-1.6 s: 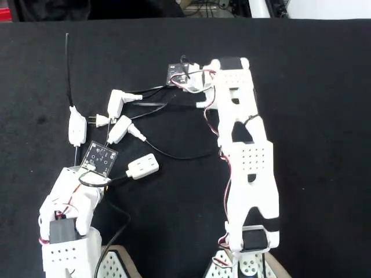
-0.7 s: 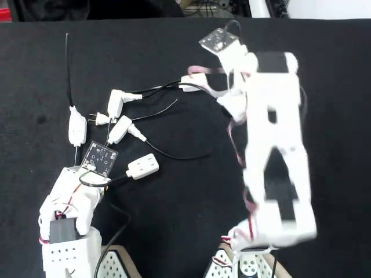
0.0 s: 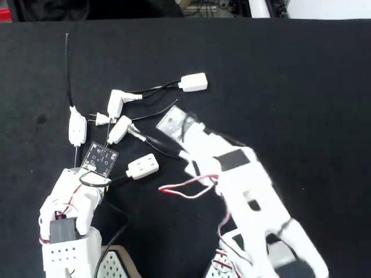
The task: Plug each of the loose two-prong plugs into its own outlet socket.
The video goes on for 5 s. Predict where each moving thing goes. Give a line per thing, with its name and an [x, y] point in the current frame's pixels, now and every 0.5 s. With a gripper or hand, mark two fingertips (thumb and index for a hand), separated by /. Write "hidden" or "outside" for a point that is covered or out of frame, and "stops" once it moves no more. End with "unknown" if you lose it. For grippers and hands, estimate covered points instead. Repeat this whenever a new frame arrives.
white two-prong plug with black cord: [187, 157] [186, 165] [186, 173] [186, 178] [186, 179] hidden hidden [192, 156] hidden hidden hidden
right gripper: [187, 164]/[193, 153] [187, 171]/[192, 161] [187, 179]/[191, 168] [187, 184]/[191, 173] [187, 187]/[191, 176] [185, 189]/[189, 178] [186, 183]/[190, 172] [193, 166]/[198, 156] [191, 179]/[196, 168] [191, 177]/[196, 166] [191, 175]/[196, 164]

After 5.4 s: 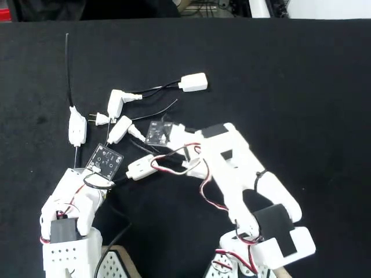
white outlet socket with black cord: [143, 167] [139, 173] [138, 175] [135, 184] stops
white two-prong plug with black cord: [190, 166] hidden hidden hidden hidden hidden [151, 138] [151, 147] [146, 151] [150, 156] [158, 156]
left gripper: [101, 186]/[107, 193] [101, 186]/[107, 193] [101, 186]/[107, 193] [101, 186]/[107, 193] [101, 186]/[109, 193] [109, 171]/[123, 178] [122, 147]/[142, 156] [121, 141]/[141, 155] [111, 140]/[135, 149] [105, 153]/[128, 162] [91, 180]/[109, 195]
right gripper: [191, 173]/[195, 163] [185, 182]/[191, 173] [183, 187]/[189, 177] [175, 198]/[183, 190] [171, 186]/[180, 179] [158, 155]/[169, 148] [144, 144]/[157, 136] [141, 150]/[154, 141] [136, 152]/[147, 143] [141, 157]/[152, 148] [151, 165]/[160, 155]

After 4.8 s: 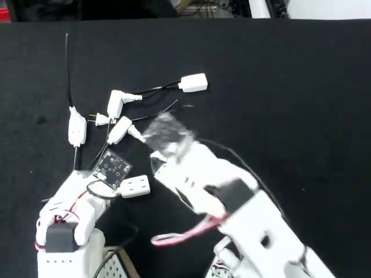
white outlet socket with black cord: [134, 186] [134, 186] [134, 186] [134, 186] [134, 187] [134, 188] [135, 191] [138, 194] stops
left gripper: [96, 177]/[115, 193] [84, 185]/[100, 197] [72, 194]/[85, 202] [60, 203]/[70, 207] [60, 203]/[70, 207] [60, 203]/[70, 207] [60, 203]/[70, 207] [60, 203]/[70, 207] [60, 203]/[71, 207] [61, 203]/[72, 208] [83, 196]/[91, 205]
right gripper: [152, 161]/[162, 152] [148, 171]/[156, 161] [144, 181]/[149, 170] [139, 191]/[142, 180] [138, 189]/[141, 178] [138, 190]/[141, 178] [140, 193]/[142, 182] [143, 197]/[145, 186] [144, 197]/[146, 185] [155, 190]/[158, 169] [188, 188]/[195, 167]

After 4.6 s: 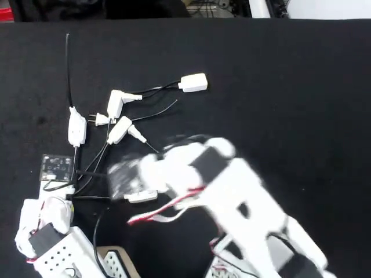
white outlet socket with black cord: [141, 193] [141, 193] [142, 193] [142, 192] [143, 206] [139, 197] [114, 165] [67, 136] [51, 136] stops
white two-prong plug with black cord: hidden hidden hidden hidden [157, 221] [157, 208] [133, 166] [85, 128] [65, 122] stops
left gripper: [61, 203]/[72, 209] [88, 194]/[95, 204] [115, 186]/[118, 199] [135, 181]/[136, 196] [141, 198]/[141, 213] [137, 192]/[138, 208] [109, 164]/[117, 177] [60, 140]/[75, 144] [44, 138]/[60, 138] [55, 104]/[100, 103] [159, 106]/[180, 121]
right gripper: [158, 188]/[161, 165] [196, 188]/[204, 168] [234, 187]/[246, 171] [257, 186]/[271, 173] [257, 186]/[271, 173] [257, 186]/[271, 173] [257, 186]/[271, 173] [256, 183]/[270, 170] [252, 173]/[266, 160] [280, 159]/[296, 148] [303, 159]/[319, 149]

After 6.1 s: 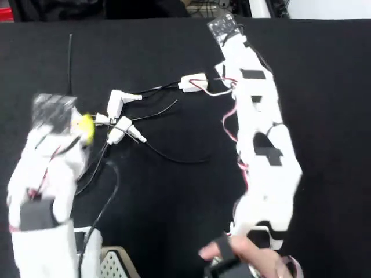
white outlet socket with black cord: [194, 82] [194, 83] [193, 89] [182, 105] [169, 122] [170, 123] [170, 123] [166, 125] [166, 115] hidden hidden
left gripper: [68, 118]/[90, 115] [70, 163]/[86, 165] [78, 176]/[90, 180] [80, 177]/[92, 182] [81, 178]/[93, 184] [81, 178]/[93, 184] [81, 178]/[93, 184] [81, 178]/[93, 184] [81, 178]/[93, 184] [81, 178]/[93, 184] [60, 182]/[58, 190]
right gripper: [227, 85]/[246, 76] [203, 87]/[222, 78] [196, 92]/[214, 86] [184, 105]/[202, 100] [169, 120]/[188, 115] [161, 120]/[181, 112] [159, 120]/[179, 117] [159, 127]/[173, 118] [160, 117]/[173, 109] [154, 139]/[164, 128] [142, 173]/[149, 159]
human hand: [223, 276]/[200, 254] [209, 277]/[190, 257] outside outside outside outside outside outside outside outside outside

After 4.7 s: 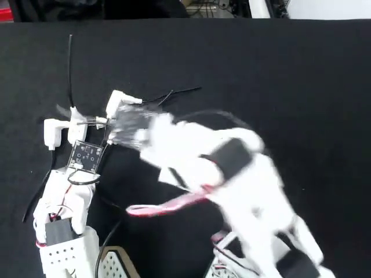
left gripper: [81, 178]/[93, 184] [46, 184]/[34, 194] [28, 198]/[17, 208] [14, 211]/[7, 216] [5, 223]/[7, 211] [6, 220]/[2, 199] [104, 146]/[115, 156] [126, 132]/[144, 138] [125, 137]/[151, 142] [122, 142]/[144, 145] [124, 164]/[136, 166]
right gripper: [150, 159]/[158, 146] [137, 182]/[142, 167] [150, 180]/[157, 165] [158, 179]/[166, 164] [157, 182]/[166, 165] [206, 171]/[223, 152] [259, 172]/[281, 165] [261, 174]/[283, 168] stops

